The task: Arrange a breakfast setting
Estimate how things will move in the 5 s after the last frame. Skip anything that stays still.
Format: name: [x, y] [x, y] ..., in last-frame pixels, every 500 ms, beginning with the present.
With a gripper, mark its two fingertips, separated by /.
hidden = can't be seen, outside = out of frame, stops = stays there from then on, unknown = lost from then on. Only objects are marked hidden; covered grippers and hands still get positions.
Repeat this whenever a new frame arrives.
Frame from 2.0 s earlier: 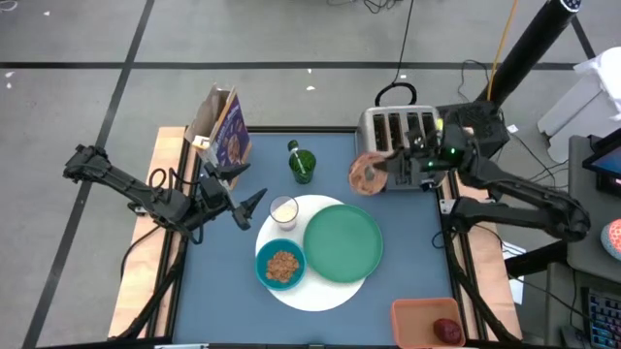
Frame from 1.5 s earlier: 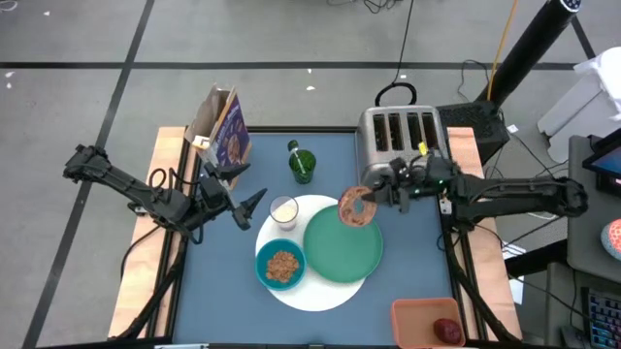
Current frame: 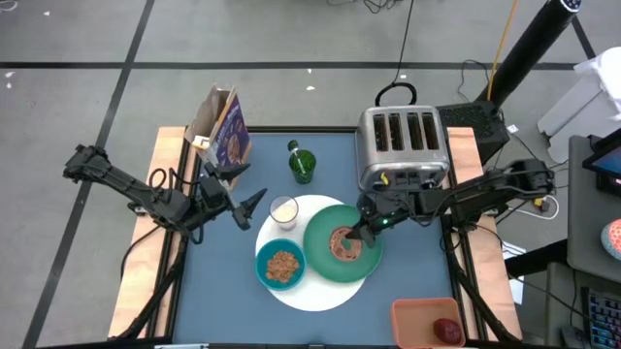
robot's right gripper: [344, 236]/[344, 234] [342, 231]/[343, 228] [342, 230]/[343, 228] [342, 230]/[343, 228] [342, 232]/[344, 227] [341, 234]/[345, 225] [342, 239]/[345, 228] [348, 230]/[351, 218] [356, 226]/[356, 212] [360, 234]/[359, 216] [380, 259]/[382, 241]

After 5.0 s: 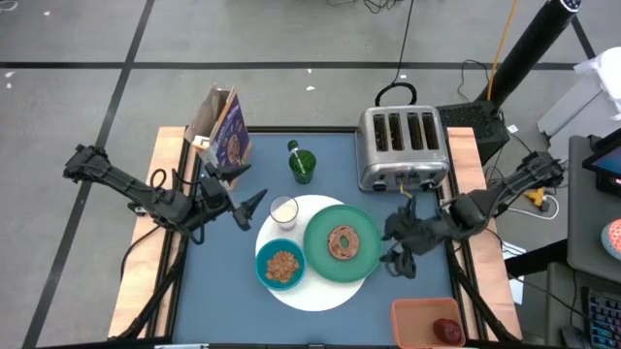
robot's right gripper: [380, 259]/[382, 241] [414, 300]/[426, 287] [438, 325]/[456, 316] [448, 331]/[468, 324] [447, 342]/[466, 335] [446, 337]/[465, 330] [443, 338]/[460, 329] [443, 345]/[457, 333] [443, 339]/[457, 326] stops

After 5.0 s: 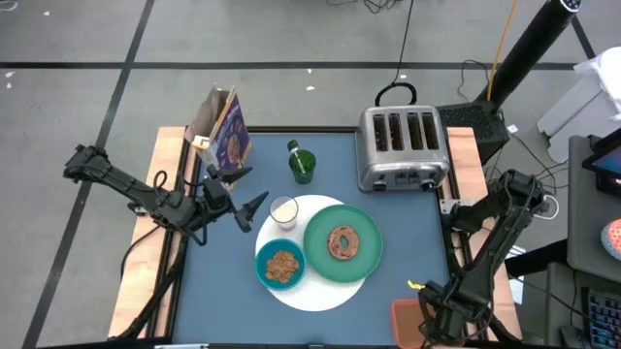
robot's right gripper: [443, 335]/[457, 322] [446, 337]/[459, 324] [446, 338]/[459, 324] [444, 340]/[460, 321] [445, 336]/[456, 316] [445, 336]/[451, 312] [452, 341]/[457, 317] [452, 337]/[457, 313] [438, 334]/[445, 312] stops

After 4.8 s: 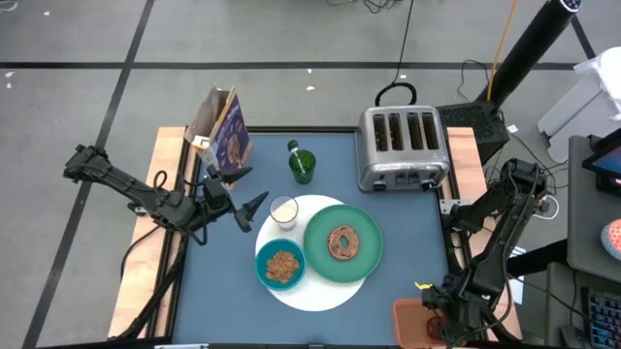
dark red apple: [441, 328] [441, 328] [440, 326] [437, 322] [436, 321] [436, 323] [427, 308] [413, 283] [399, 257] [379, 237] [358, 218]
robot's left gripper: [253, 168]/[268, 192] [253, 168]/[268, 192] [253, 168]/[268, 192] [253, 168]/[268, 192] [253, 168]/[268, 192] [253, 168]/[268, 192] [253, 168]/[268, 192] [253, 168]/[268, 192] [253, 168]/[268, 192] [256, 168]/[269, 191] [288, 159]/[301, 187]
robot's right gripper: [443, 335]/[446, 311] [447, 338]/[444, 312] [447, 341]/[442, 315] [439, 343]/[437, 318] [440, 343]/[437, 318] [439, 342]/[436, 321] [439, 340]/[437, 323] [431, 327]/[430, 311] [393, 269]/[392, 251] [360, 245]/[360, 225] [339, 218]/[340, 200]

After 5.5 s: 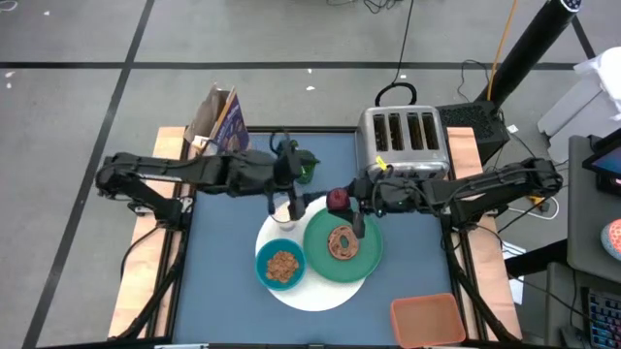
dark red apple: [338, 200] [335, 201] [333, 202] [331, 203] [331, 203] [331, 202] [331, 201] [329, 195] [318, 186] stops
robot's left gripper: [318, 161]/[327, 191] [326, 176]/[332, 205] [327, 183]/[332, 211] [324, 184]/[330, 212] [325, 188]/[329, 214] [326, 193]/[328, 209] [326, 193]/[329, 209] [326, 190]/[329, 206] [313, 176]/[317, 190] stops
robot's right gripper: [328, 210]/[330, 195] [322, 211]/[325, 196] [322, 211]/[325, 196] [321, 214]/[323, 198] [321, 214]/[323, 198] [321, 214]/[323, 198] [321, 215]/[323, 197] [324, 220]/[327, 196] [338, 218]/[340, 193] stops

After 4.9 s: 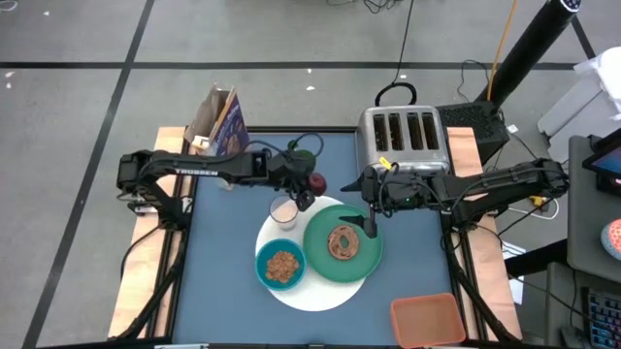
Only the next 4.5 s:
dark red apple: [315, 184] [325, 176] [320, 183] [317, 188] [319, 189] [326, 190] [331, 190] [333, 191] stops
robot's left gripper: [309, 178]/[316, 189] [318, 171]/[325, 181] [310, 178]/[318, 188] [312, 184]/[319, 194] [311, 184]/[319, 194] [319, 179]/[328, 188] [329, 177]/[338, 186] [331, 180]/[340, 188] stops
robot's right gripper: [338, 217]/[340, 191] [338, 217]/[340, 191] [339, 217]/[340, 191] [339, 217]/[340, 191] [339, 217]/[341, 191] [339, 218]/[341, 191] [345, 215]/[346, 189] [346, 216]/[348, 189] [351, 216]/[352, 189] [353, 215]/[354, 188]

